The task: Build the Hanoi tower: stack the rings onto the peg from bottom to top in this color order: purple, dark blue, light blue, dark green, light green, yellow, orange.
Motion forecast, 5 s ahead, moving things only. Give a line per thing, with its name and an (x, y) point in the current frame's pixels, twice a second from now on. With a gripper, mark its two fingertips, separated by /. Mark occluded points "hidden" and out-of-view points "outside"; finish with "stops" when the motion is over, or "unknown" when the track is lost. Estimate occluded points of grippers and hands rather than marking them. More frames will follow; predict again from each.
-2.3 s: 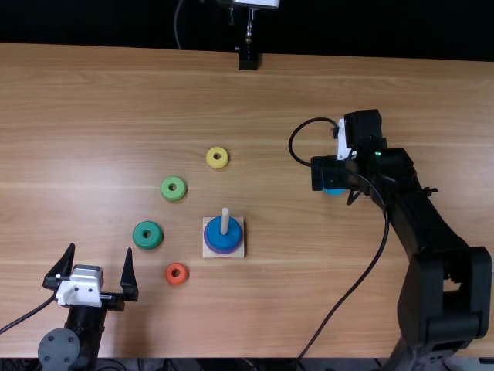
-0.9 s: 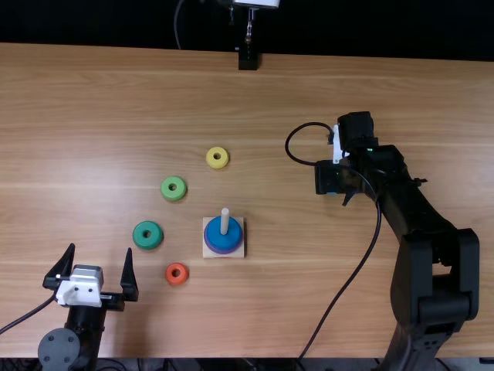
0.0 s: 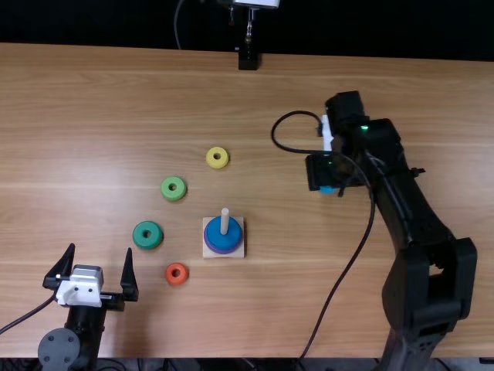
light blue ring: (328, 176) (290, 172) (259, 184) (239, 198) (226, 212) (226, 219) (226, 220) (224, 221) (224, 225) (224, 230) (224, 230)
robot's right gripper: (309, 179)/(338, 175) (270, 177)/(301, 167) (237, 192)/(267, 175) (220, 195)/(251, 178) (205, 207)/(236, 188) (210, 218)/(240, 199) (210, 219)/(240, 199) (206, 222)/(236, 202) (205, 224)/(238, 201) (201, 227)/(241, 200) (231, 120)/(281, 103)

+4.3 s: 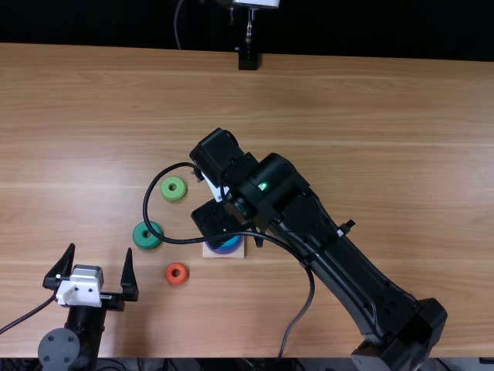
robot's right gripper: (204, 229)/(243, 203) (201, 165)/(246, 144) (339, 91)/(405, 81) (388, 182)/(457, 174) (387, 240)/(453, 236) (377, 249)/(439, 245) (363, 246)/(419, 242) (351, 252)/(403, 248) stops

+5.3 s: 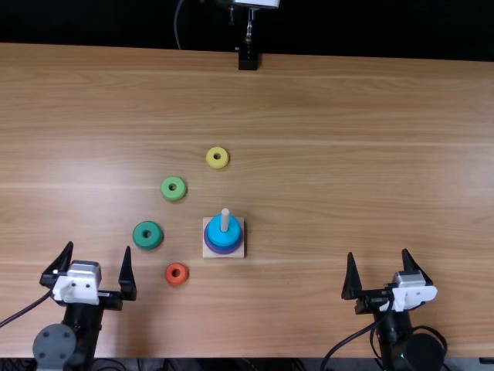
dark green ring: (147, 235) (147, 235) (147, 235) (147, 235) hidden hidden hidden hidden hidden hidden (147, 214)
robot's left gripper: (75, 242)/(129, 247) (64, 245)/(121, 249) (60, 203)/(119, 207) (106, 197)/(155, 205) (118, 218)/(164, 225) (122, 220)/(167, 231) (122, 225)/(165, 237) (123, 229)/(164, 239) (137, 230)/(164, 238) (136, 214)/(166, 225) (139, 201)/(173, 213)

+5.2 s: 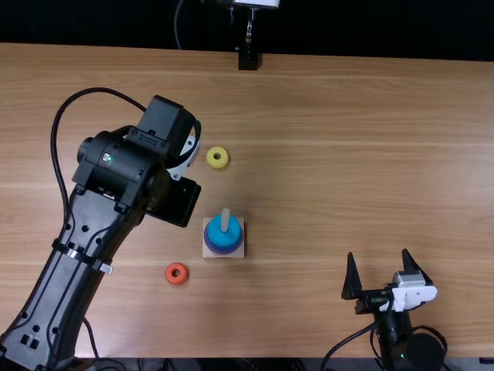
dark green ring: hidden hidden hidden (221, 207) (223, 213) (225, 220) (225, 228) stops
robot's left gripper: (151, 195)/(185, 207) (188, 194)/(221, 207) (204, 195)/(236, 208) (208, 198)/(240, 210) (212, 201)/(244, 214) (210, 208)/(241, 221) (205, 191)/(247, 206) (165, 147)/(215, 159) (161, 139)/(205, 156) (150, 174)/(192, 188) (148, 177)/(189, 191)

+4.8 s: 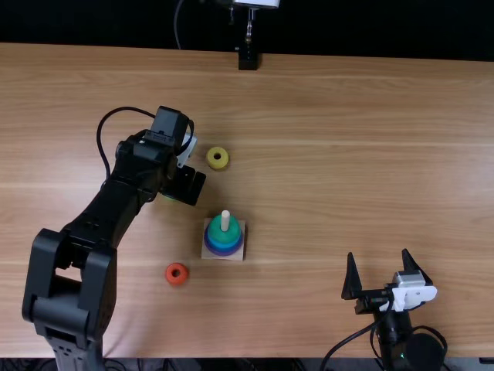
light green ring: (174, 189) hidden hidden (172, 190) (163, 186) (167, 199) (188, 200) (208, 204) (222, 209) stops
robot's left gripper: (150, 175)/(191, 190) (149, 181)/(189, 195) (160, 179)/(187, 188) (162, 181)/(185, 189) (154, 177)/(179, 186) (156, 186)/(184, 197) (178, 186)/(207, 197) (198, 190)/(227, 202) (214, 197)/(242, 209) stops

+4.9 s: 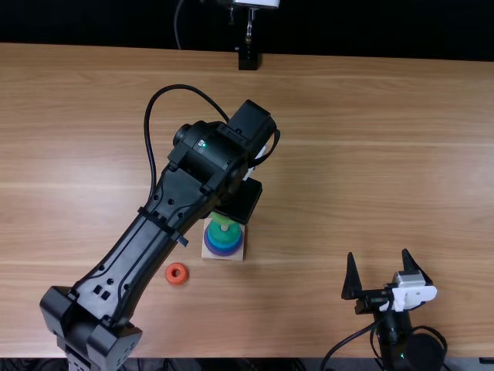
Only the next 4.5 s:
light green ring: (224, 210) (225, 211) (225, 212) (225, 223) stops
robot's left gripper: (215, 198)/(243, 210) (217, 200)/(244, 211) (216, 200)/(244, 212) (211, 199)/(248, 215) (200, 164)/(246, 178) (196, 121)/(240, 136) (200, 136)/(238, 155) (195, 139)/(233, 157) (195, 146)/(231, 163) (203, 151)/(223, 161)

